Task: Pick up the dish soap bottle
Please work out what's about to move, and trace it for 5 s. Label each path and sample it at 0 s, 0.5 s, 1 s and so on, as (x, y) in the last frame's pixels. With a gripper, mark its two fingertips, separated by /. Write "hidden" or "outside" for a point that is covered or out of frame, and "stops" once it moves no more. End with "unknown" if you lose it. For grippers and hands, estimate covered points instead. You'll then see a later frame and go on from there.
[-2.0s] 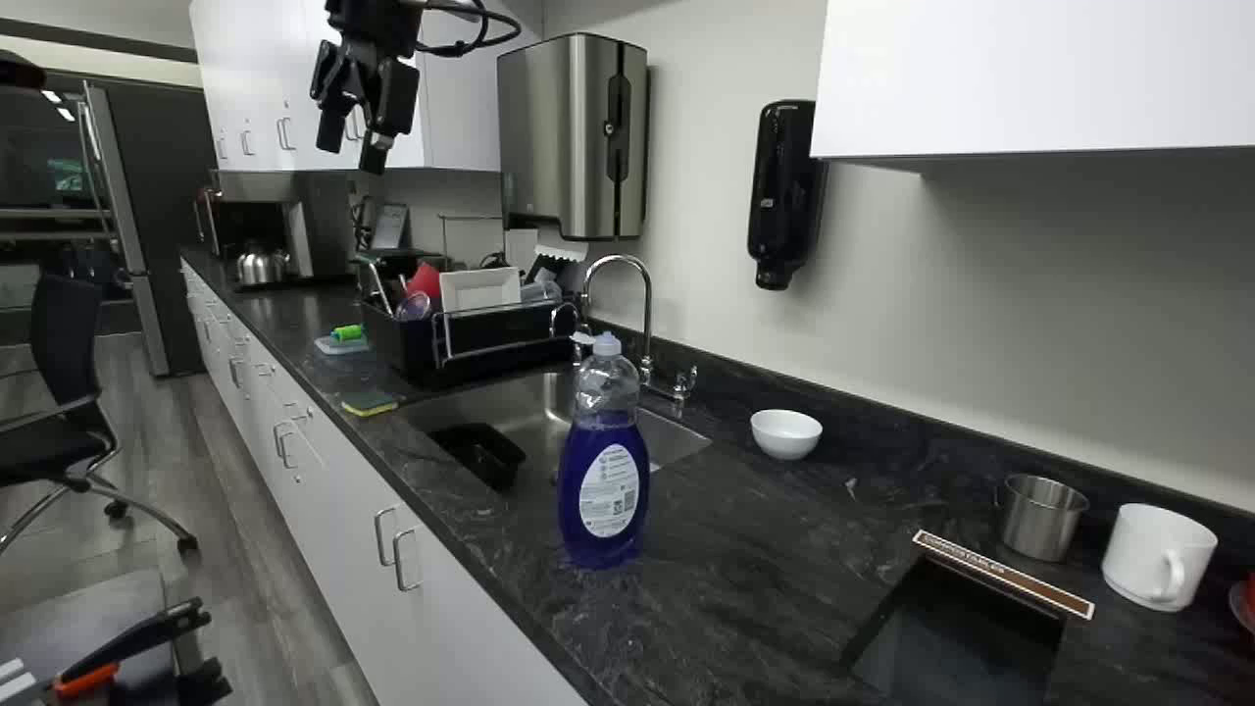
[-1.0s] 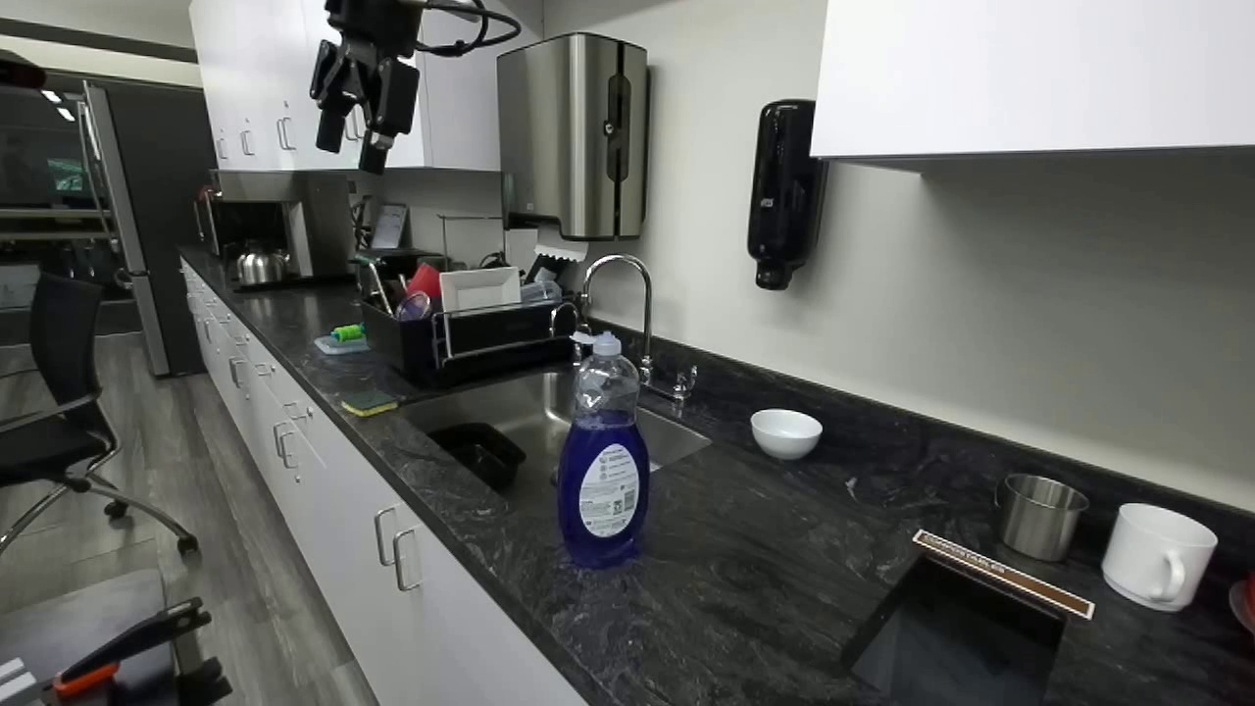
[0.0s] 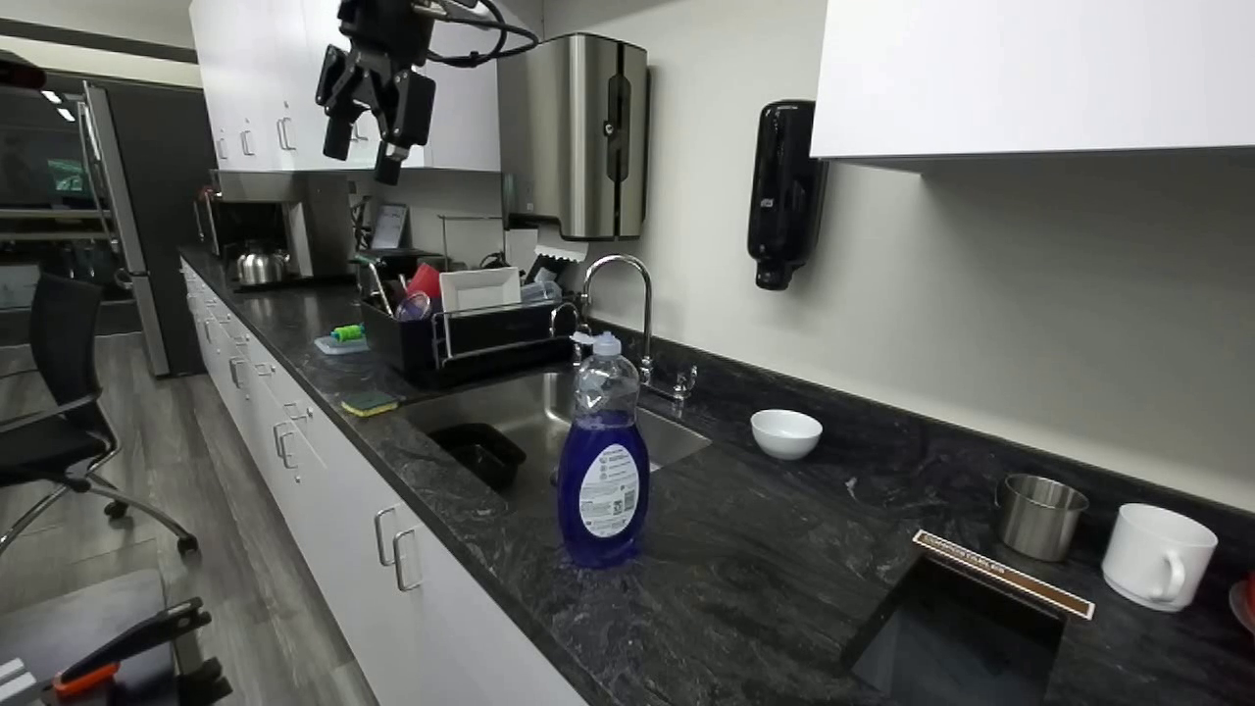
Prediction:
gripper: (388, 181)/(338, 158) (422, 195)/(364, 168) (461, 217)/(388, 183) (490, 251)/(404, 204) (512, 292)/(429, 239) (513, 290)/(430, 237) (533, 323)/(445, 271) (608, 374)/(520, 327) (650, 384)/(567, 348) (663, 411)/(581, 382) (664, 406)/(581, 378)

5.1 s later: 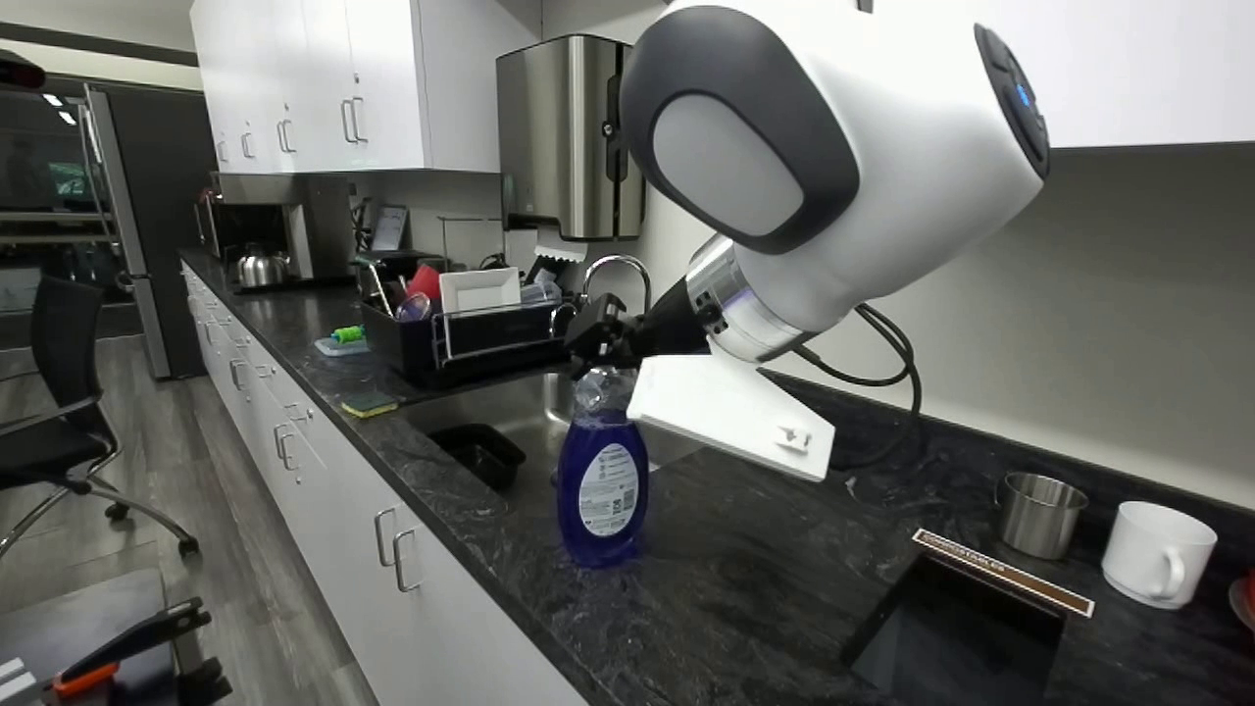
gripper: (664, 406)/(581, 378) (668, 414)/(585, 385) (699, 450)/(611, 428) (701, 439)/(622, 433) (699, 424)/(623, 422) (663, 404)/(591, 403) (636, 387)/(566, 386) (623, 406)/(555, 408) (628, 407)/(560, 410) (661, 401)/(592, 407) (667, 416)/(600, 426)

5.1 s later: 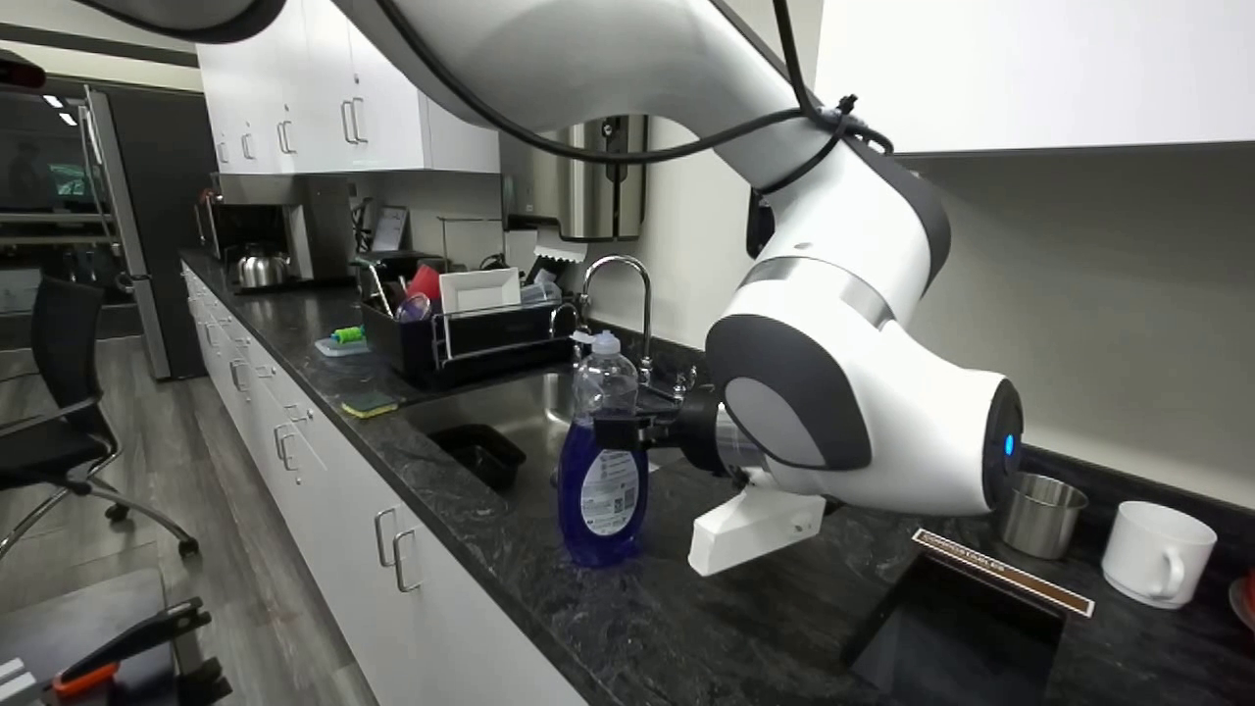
blue dish soap bottle: (604, 463) (603, 462) (601, 460) (597, 459) (594, 459) (583, 457) (582, 457) (611, 463) (644, 471) (671, 479) (667, 481)
gripper: (667, 422)/(601, 432) (662, 423)/(599, 435) (653, 410)/(592, 421) (641, 407)/(578, 408) (627, 405)/(565, 401) (609, 399)/(548, 394) (601, 396)/(549, 393) (614, 400)/(564, 396) (669, 412)/(615, 408) (709, 421)/(652, 418) (699, 420)/(643, 420)

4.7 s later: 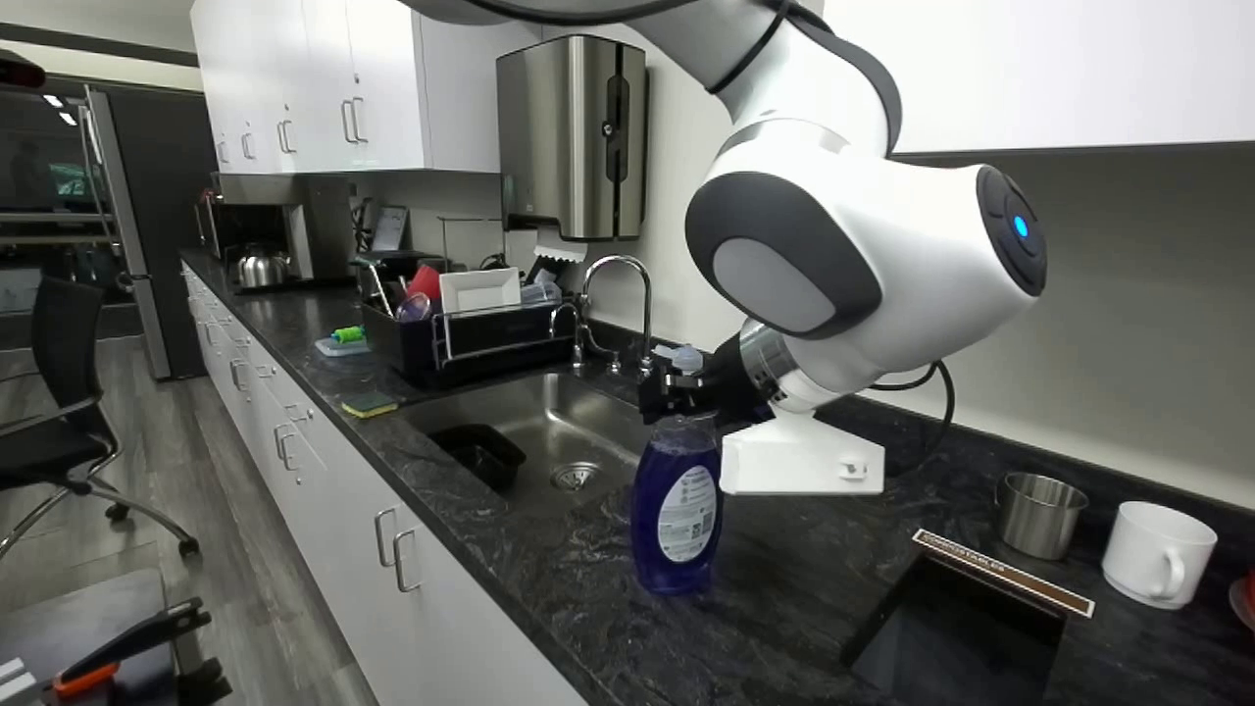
blue dish soap bottle: (678, 482) (662, 480) (645, 477) (631, 478) (620, 504) (615, 560) (615, 572) (613, 563) (611, 550) (613, 542) (621, 540)
gripper: (709, 423)/(651, 421) (693, 418)/(637, 418) (674, 414)/(619, 414) (646, 405)/(593, 408) (612, 438)/(561, 442) (592, 519)/(540, 526) (600, 522)/(549, 529) (598, 519)/(549, 528) (593, 507)/(545, 517) (596, 500)/(550, 510) (604, 498)/(559, 509)

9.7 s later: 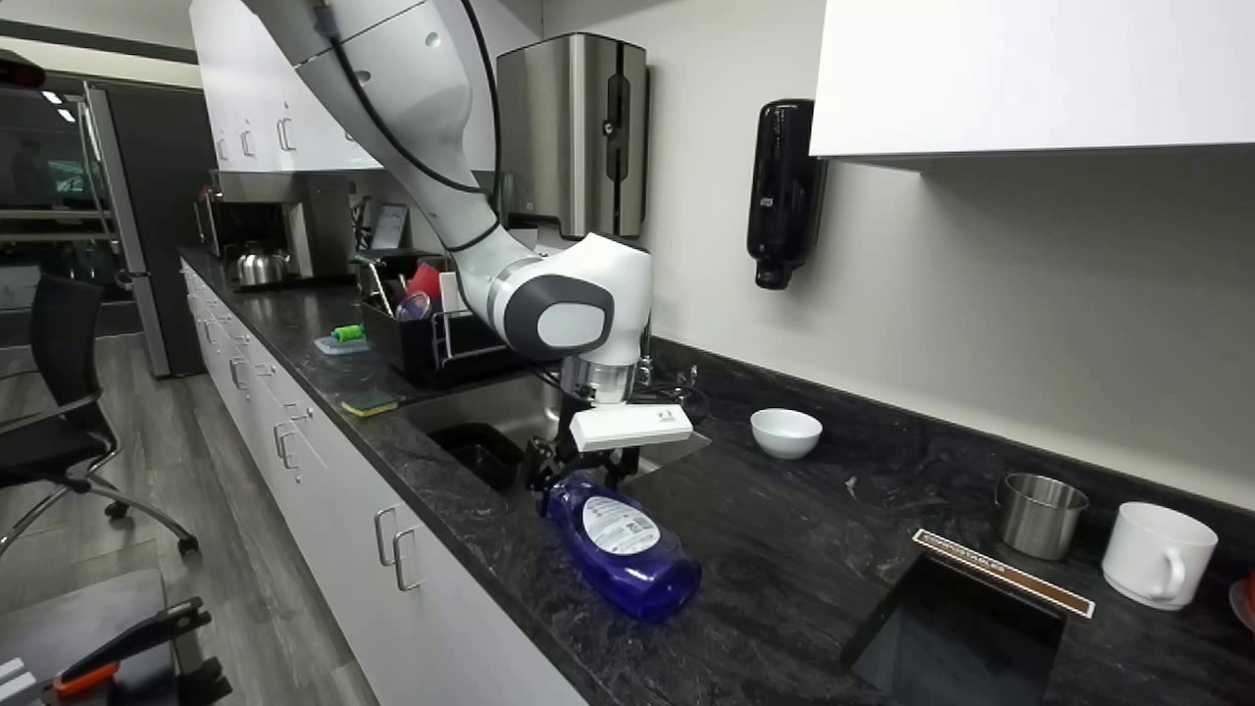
blue dish soap bottle: (616, 541) (614, 542) (612, 543) (612, 539) (615, 523) (625, 502) (633, 485) (632, 475) (631, 465) stops
gripper: (607, 497)/(548, 510) (599, 495)/(540, 508) (592, 498)/(544, 509) (591, 496)/(544, 506) (592, 479)/(547, 490) (607, 449)/(562, 458) (622, 421)/(576, 428) (629, 401)/(581, 404) (637, 391)/(588, 391) (645, 389)/(592, 386) (658, 397)/(605, 393)

